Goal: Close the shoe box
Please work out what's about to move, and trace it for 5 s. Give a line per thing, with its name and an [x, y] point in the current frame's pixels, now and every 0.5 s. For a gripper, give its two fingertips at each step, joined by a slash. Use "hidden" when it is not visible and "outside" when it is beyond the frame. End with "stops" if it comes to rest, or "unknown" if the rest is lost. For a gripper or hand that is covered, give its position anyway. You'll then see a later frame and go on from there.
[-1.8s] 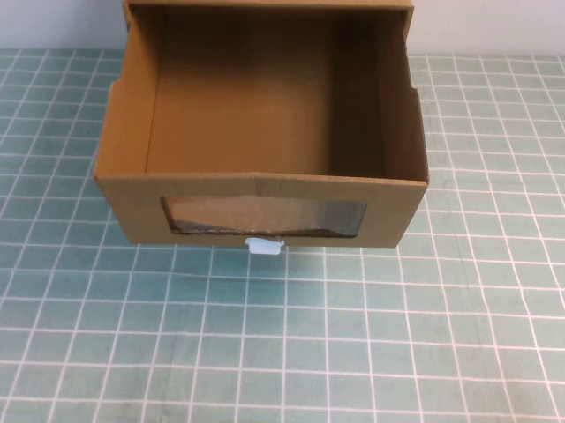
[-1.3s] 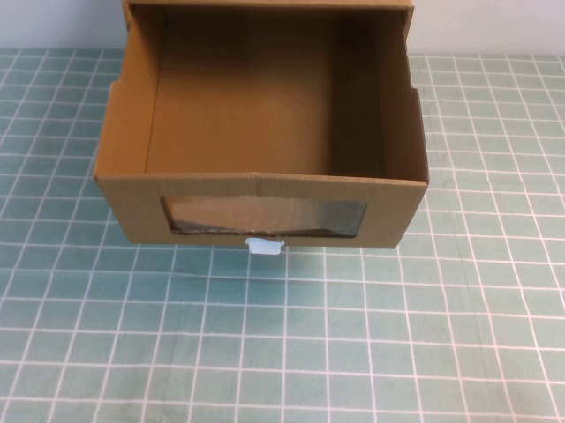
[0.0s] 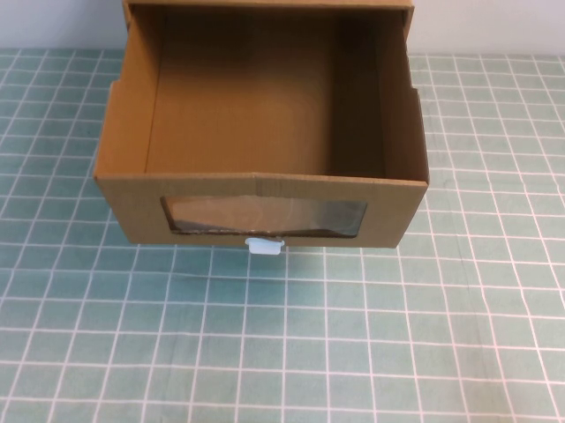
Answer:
brown cardboard shoe box drawer with window: [262, 130] [262, 130] [262, 130] [262, 130] [262, 130] [262, 130] [262, 130] [262, 130] [263, 126] [268, 87] [268, 80]
robot's left gripper: outside outside outside outside outside outside outside outside outside [277, 2]/[277, 2] [276, 3]/[276, 3]
robot's right gripper: outside outside outside outside outside outside [510, 178]/[510, 178] [298, 313]/[298, 312] [263, 282]/[263, 282] [281, 172]/[281, 172] [227, 129]/[227, 129]

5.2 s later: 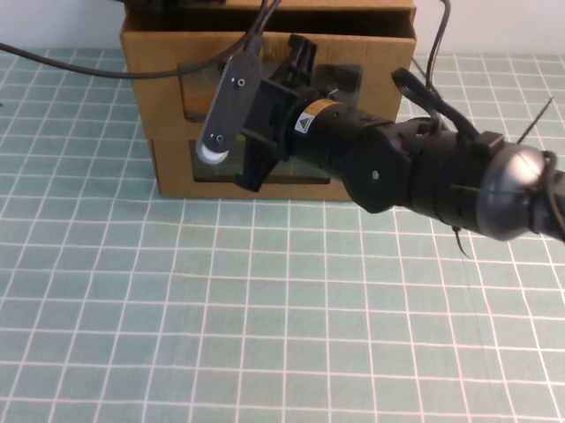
brown cardboard shoe box drawer with window: [268, 78] [269, 75] [269, 71] [269, 65] stops
robot's left gripper: [276, 3]/[276, 3] [277, 4]/[277, 4] outside outside [91, 103]/[91, 103] outside outside outside outside outside outside
robot's right gripper: [240, 106]/[240, 106] [248, 92]/[248, 92] [242, 128]/[242, 128] outside outside outside outside outside outside outside outside

